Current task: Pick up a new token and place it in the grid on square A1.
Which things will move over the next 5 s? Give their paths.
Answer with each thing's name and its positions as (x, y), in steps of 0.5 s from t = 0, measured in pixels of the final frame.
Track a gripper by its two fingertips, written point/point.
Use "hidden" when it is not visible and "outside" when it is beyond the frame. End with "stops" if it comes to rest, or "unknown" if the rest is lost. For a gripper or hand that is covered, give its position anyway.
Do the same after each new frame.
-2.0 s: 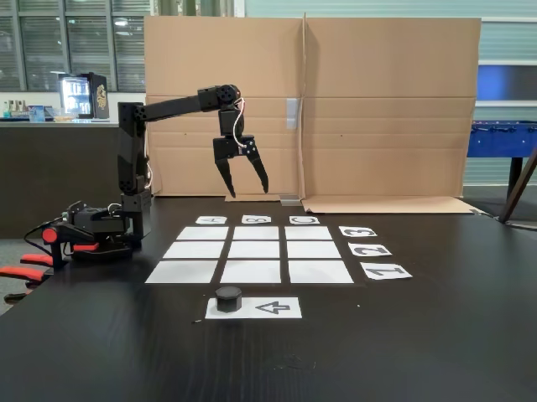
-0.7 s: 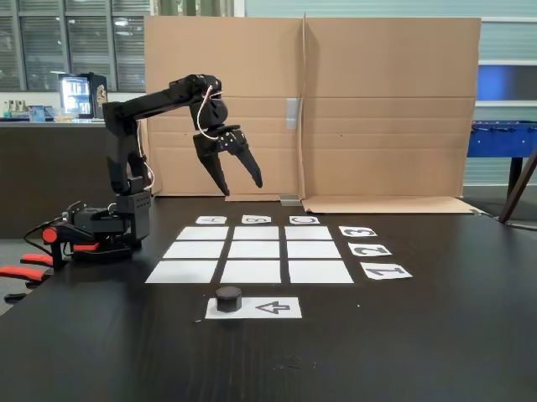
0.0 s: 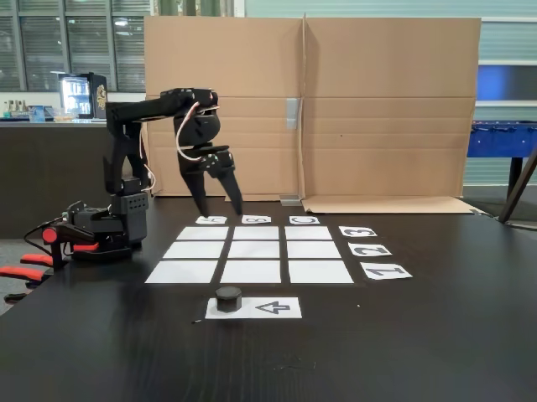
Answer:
black robot gripper: (206, 217)/(239, 214) (192, 233)/(225, 233) (177, 250)/(207, 253) (181, 266)/(213, 270) (188, 276)/(223, 280) (198, 282)/(236, 286) (203, 287)/(241, 291) (206, 292)/(245, 295) (211, 297)/(250, 300) (213, 299)/(250, 302) (213, 299)/(247, 302)

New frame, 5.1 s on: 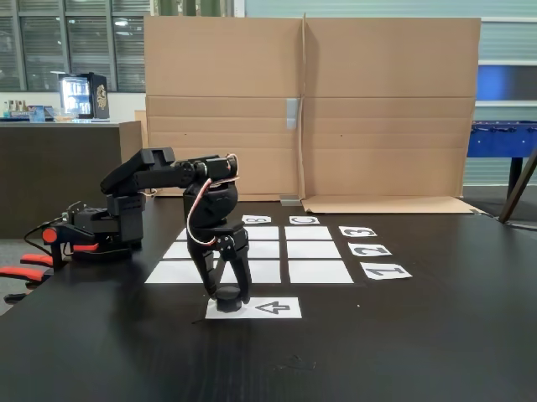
black cylindrical token: (228, 299) (223, 299) (223, 292) (228, 270) (239, 243) (225, 232) (204, 226) (190, 231) (180, 244) (177, 250) (175, 259)
black robot gripper: (213, 299)/(246, 302) (212, 299)/(238, 302) (211, 292)/(238, 294) (216, 270)/(242, 271) (227, 243)/(252, 244) (214, 233)/(238, 234) (195, 229)/(217, 227) (181, 234)/(203, 233) (170, 246)/(193, 246) (167, 252)/(191, 253) (165, 258)/(188, 261)

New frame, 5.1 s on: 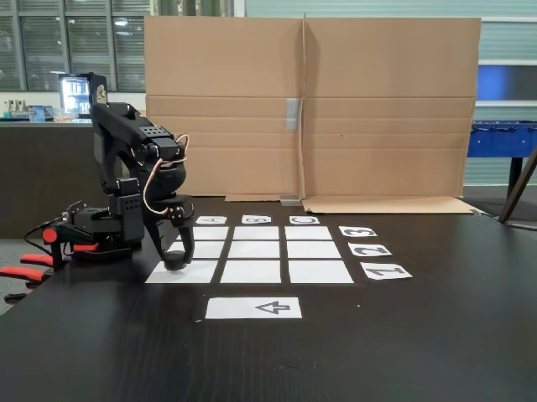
black robot gripper: (164, 260)/(188, 263) (165, 265)/(187, 267) (165, 265)/(189, 268) (166, 265)/(192, 268) (166, 262)/(201, 264) (168, 241)/(204, 238) (188, 211)/(223, 203) (219, 191)/(252, 181) (246, 194)/(278, 185) (264, 197)/(296, 186) (270, 191)/(301, 179)

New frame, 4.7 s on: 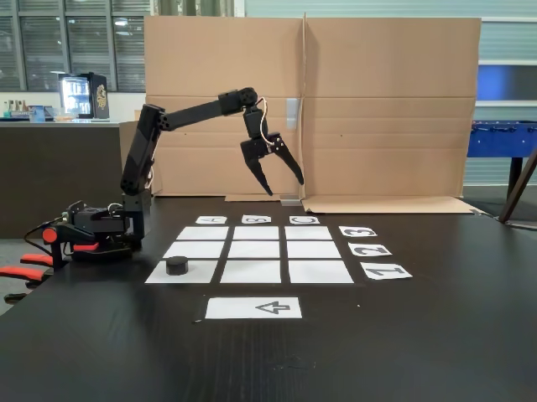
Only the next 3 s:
black robot gripper: (271, 195)/(302, 183) (270, 188)/(300, 176) (264, 176)/(294, 160) (252, 164)/(278, 142) (244, 157)/(265, 129) (245, 163)/(265, 133) (246, 164)/(266, 135)

